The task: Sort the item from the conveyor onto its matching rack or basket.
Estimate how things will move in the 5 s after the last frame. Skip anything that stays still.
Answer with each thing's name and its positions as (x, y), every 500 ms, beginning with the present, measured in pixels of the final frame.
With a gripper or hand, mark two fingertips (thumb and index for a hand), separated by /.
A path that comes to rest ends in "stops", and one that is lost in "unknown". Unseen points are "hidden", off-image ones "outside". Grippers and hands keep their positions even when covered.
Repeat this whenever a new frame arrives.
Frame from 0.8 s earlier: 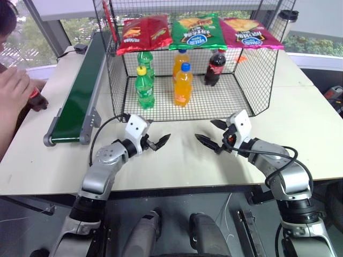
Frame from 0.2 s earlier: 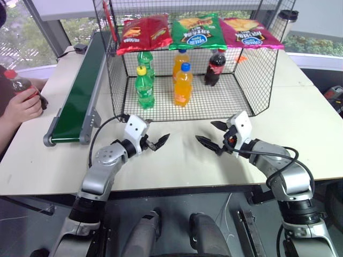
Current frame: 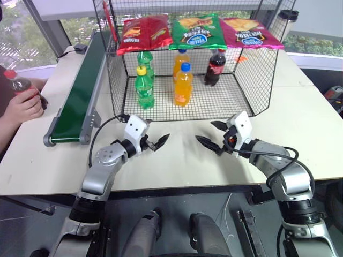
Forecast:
cola bottle with red cap: (27, 90) (27, 90) (69, 38) (81, 39) (84, 52) (76, 67) (67, 87) (60, 92) (99, 98) (166, 114) (176, 118)
left gripper: (152, 120)/(170, 134) (152, 121)/(169, 134) (150, 121)/(168, 134) (120, 111)/(141, 120) (81, 100)/(108, 103) (61, 107)/(87, 108) (59, 108)/(84, 109) (61, 98)/(84, 97) (101, 103)/(121, 105) (163, 120)/(181, 132) (175, 125)/(191, 137)
right gripper: (195, 135)/(210, 123) (194, 137)/(209, 124) (190, 140)/(204, 125) (180, 137)/(192, 118) (168, 134)/(178, 110) (163, 137)/(173, 112) (162, 136)/(172, 112) (164, 135)/(173, 111) (166, 126)/(177, 103) (169, 112)/(182, 92) (170, 112)/(179, 97)
hand on the left: (36, 90)/(40, 97) (35, 90)/(41, 97) (63, 37)/(78, 37) outside outside outside outside outside outside outside outside

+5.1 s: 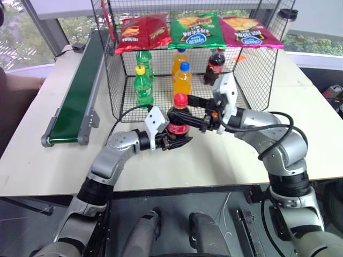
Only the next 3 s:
cola bottle with red cap: (178, 119) (178, 121) (184, 116) (215, 90) (223, 88) stops
left gripper: (178, 126)/(193, 138) (175, 123)/(195, 139) (166, 121)/(186, 141) (160, 121)/(175, 138) (162, 115)/(180, 129) stops
right gripper: (170, 112)/(178, 97) (170, 110)/(177, 99) (178, 104)/(185, 95) (213, 78)/(222, 70) (221, 74)/(233, 68) (215, 70)/(237, 65) (218, 80)/(243, 74)

